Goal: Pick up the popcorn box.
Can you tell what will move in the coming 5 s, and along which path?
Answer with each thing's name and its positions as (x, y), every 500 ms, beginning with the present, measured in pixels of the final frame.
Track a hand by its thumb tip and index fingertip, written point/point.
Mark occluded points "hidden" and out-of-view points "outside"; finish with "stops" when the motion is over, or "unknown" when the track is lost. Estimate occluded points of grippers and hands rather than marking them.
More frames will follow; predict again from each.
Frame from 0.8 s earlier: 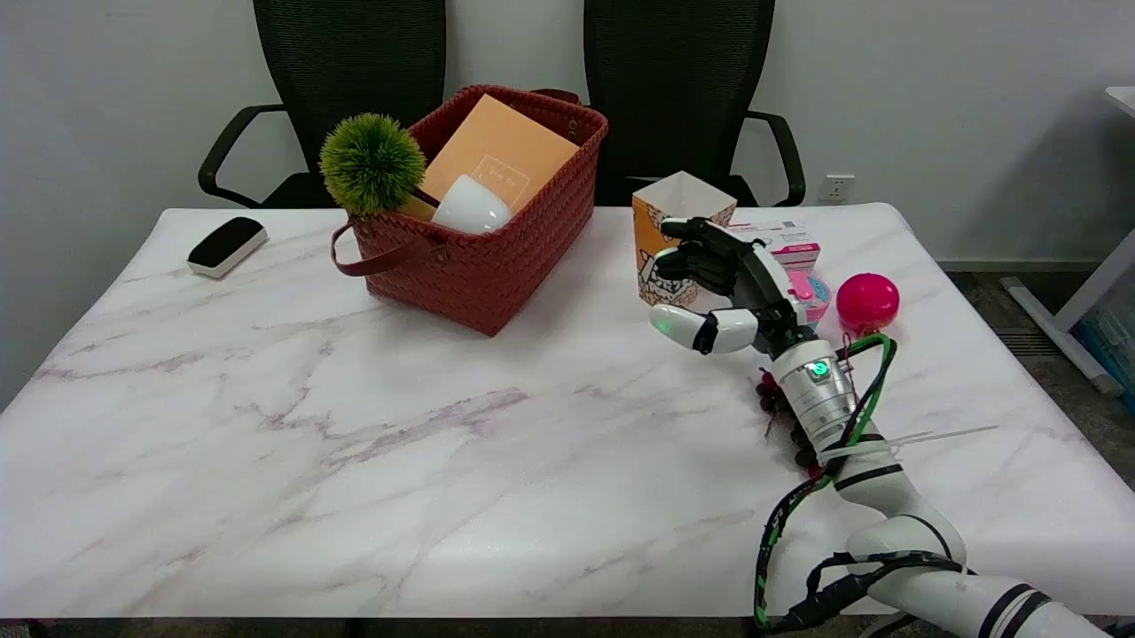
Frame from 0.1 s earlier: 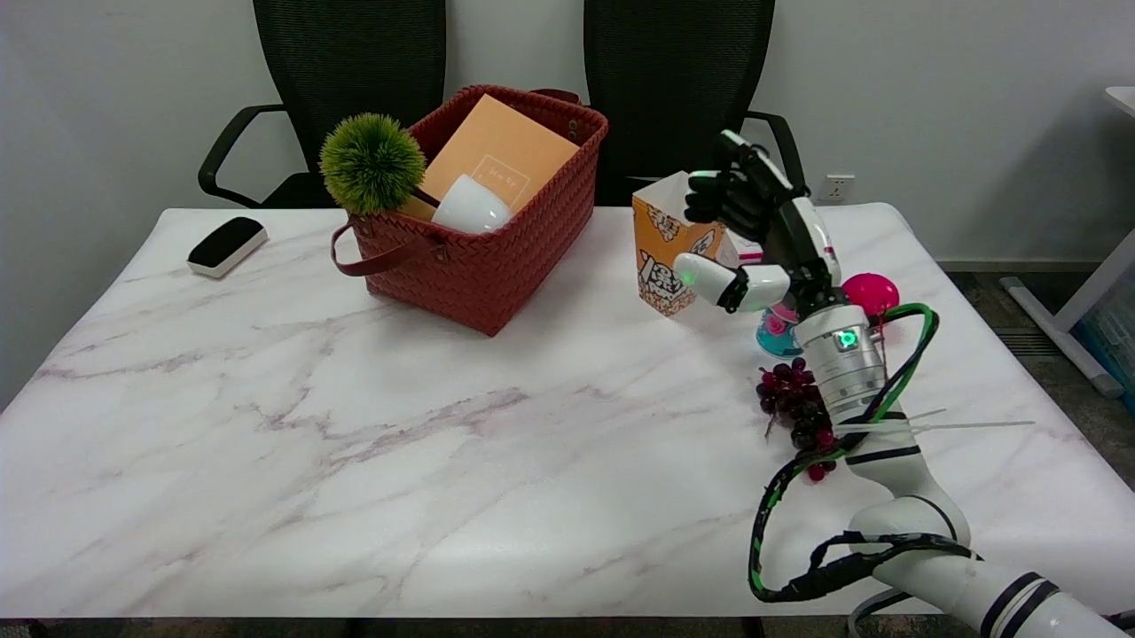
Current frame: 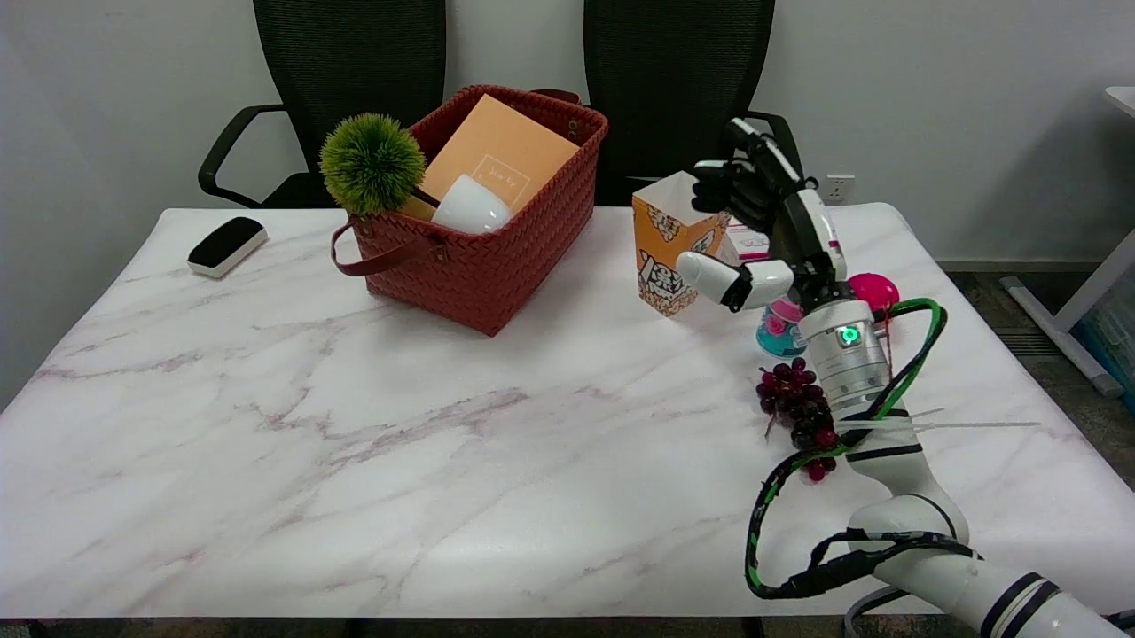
five-fingered robot hand: (677, 260)/(732, 122) (672, 262)/(763, 92) (669, 243)/(770, 82) (662, 233)/(765, 103) (659, 231)/(760, 123) (654, 239)/(754, 141) (644, 247)/(744, 152) (639, 258)/(738, 165) (638, 267)/(736, 174) stops

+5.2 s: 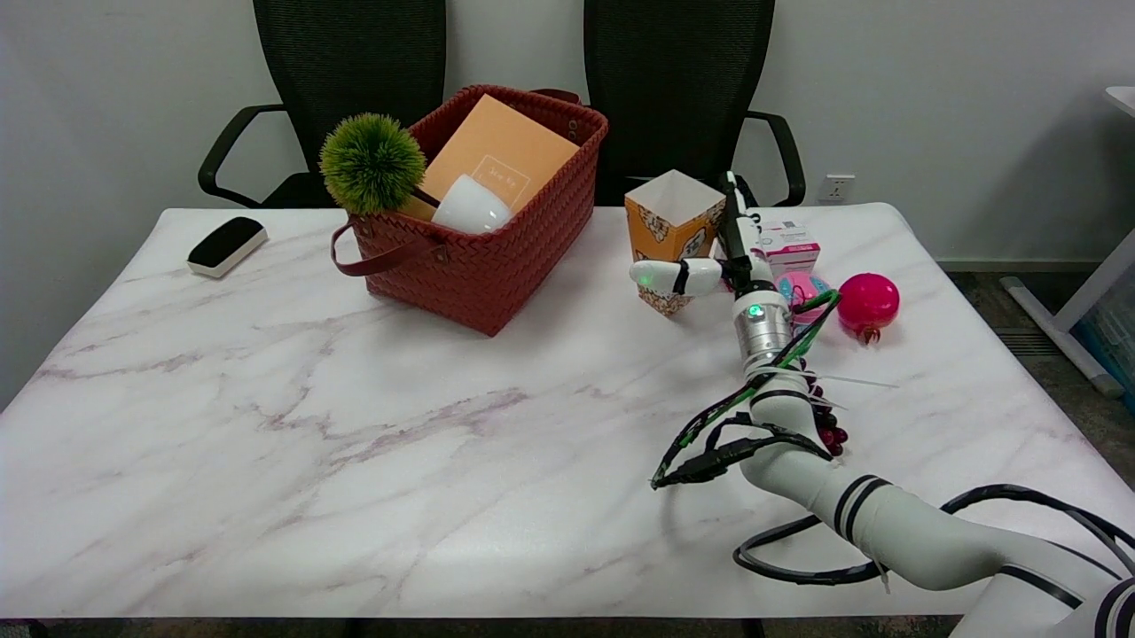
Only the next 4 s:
orange popcorn box: (672, 241) (669, 241) (669, 241) (669, 241) (670, 241) (670, 244) (667, 243) (661, 228) (650, 196)
five-fingered robot hand: (630, 269)/(729, 174) (622, 271)/(724, 175) (622, 266)/(724, 175) (628, 264)/(704, 179) (633, 257)/(692, 181) (639, 249)/(686, 188) (639, 241)/(682, 190) (635, 226)/(677, 176) (627, 193)/(670, 141)

